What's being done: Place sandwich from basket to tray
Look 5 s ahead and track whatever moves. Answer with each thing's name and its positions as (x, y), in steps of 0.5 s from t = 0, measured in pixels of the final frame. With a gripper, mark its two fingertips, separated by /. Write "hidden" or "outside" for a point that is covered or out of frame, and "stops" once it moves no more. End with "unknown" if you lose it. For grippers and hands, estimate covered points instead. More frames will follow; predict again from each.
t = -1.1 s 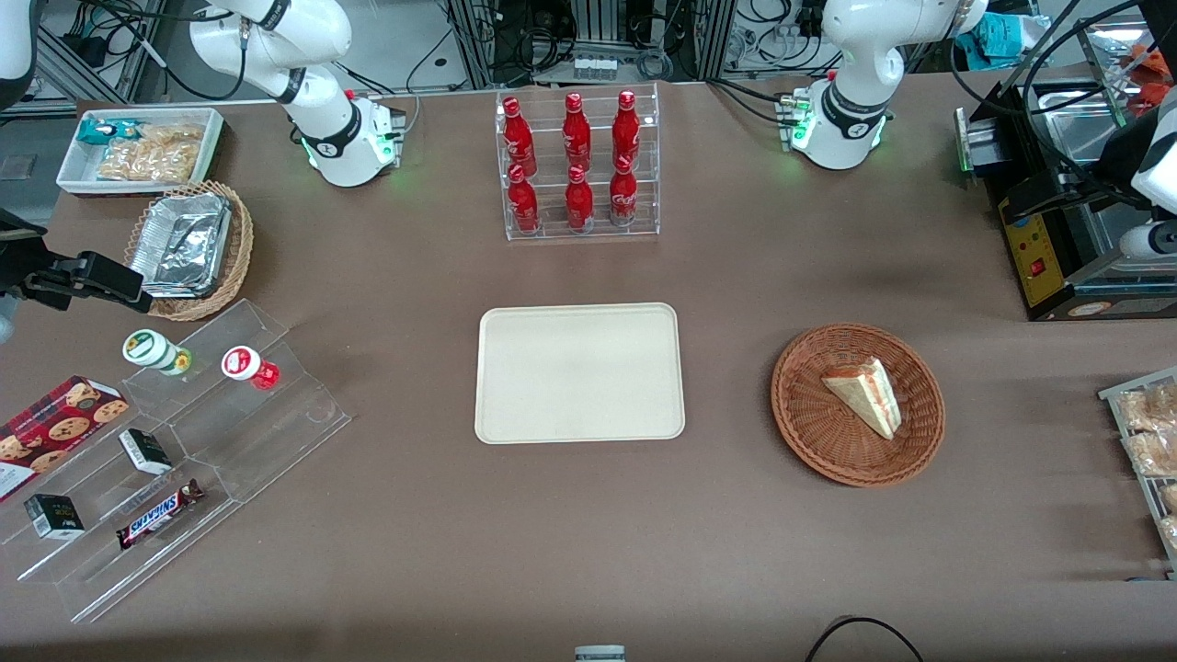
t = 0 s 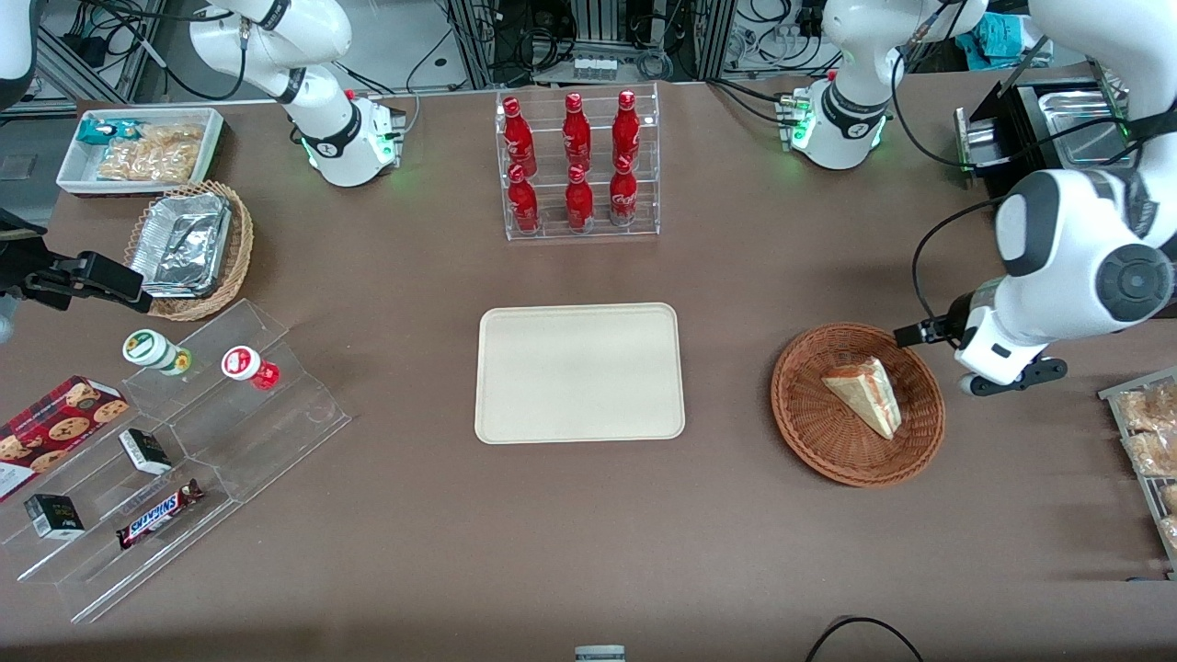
triangular sandwich: (866, 393) (866, 393) (866, 392) (864, 389) (863, 385) (807, 379) (698, 380) (617, 375) (588, 370) stops
gripper: (901, 340)/(954, 326) (880, 380)/(916, 345) (866, 395)/(892, 355) (852, 402)/(877, 364) (860, 387)/(870, 373) (811, 351)/(819, 347) (683, 352)/(691, 350) (600, 354)/(608, 353) (581, 352)/(595, 350) (552, 359)/(600, 354) (593, 341)/(646, 327)

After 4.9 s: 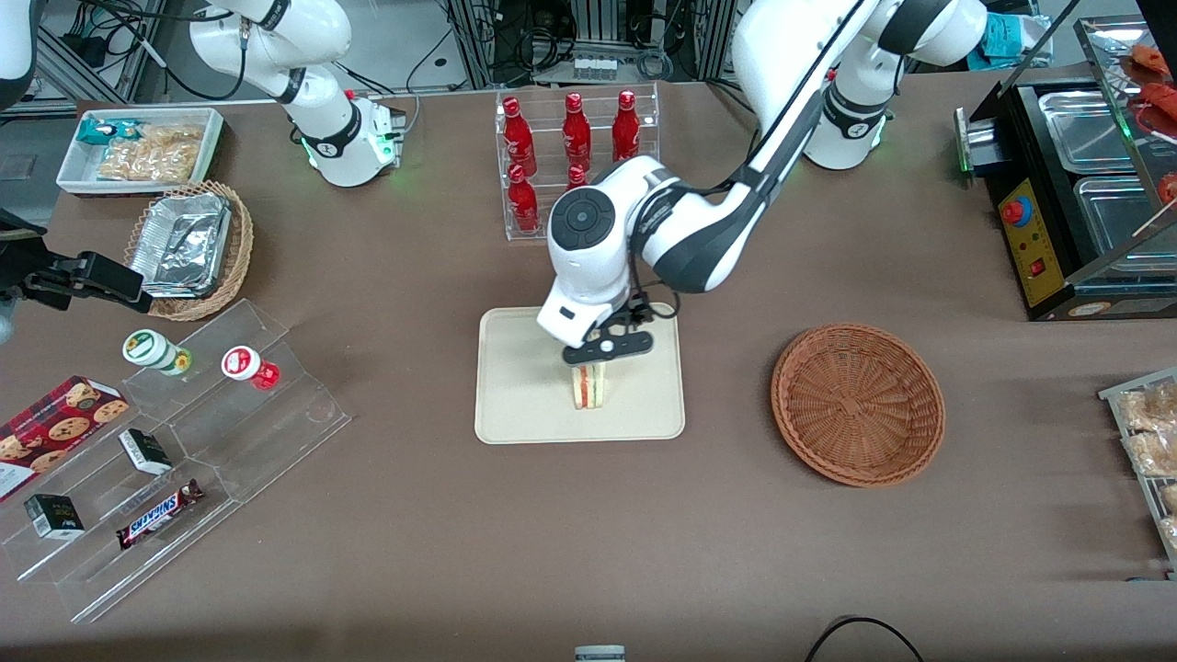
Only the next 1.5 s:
gripper: (579, 341)/(632, 330) (667, 355)/(719, 334) (779, 339)/(837, 322) (881, 296)/(946, 283)

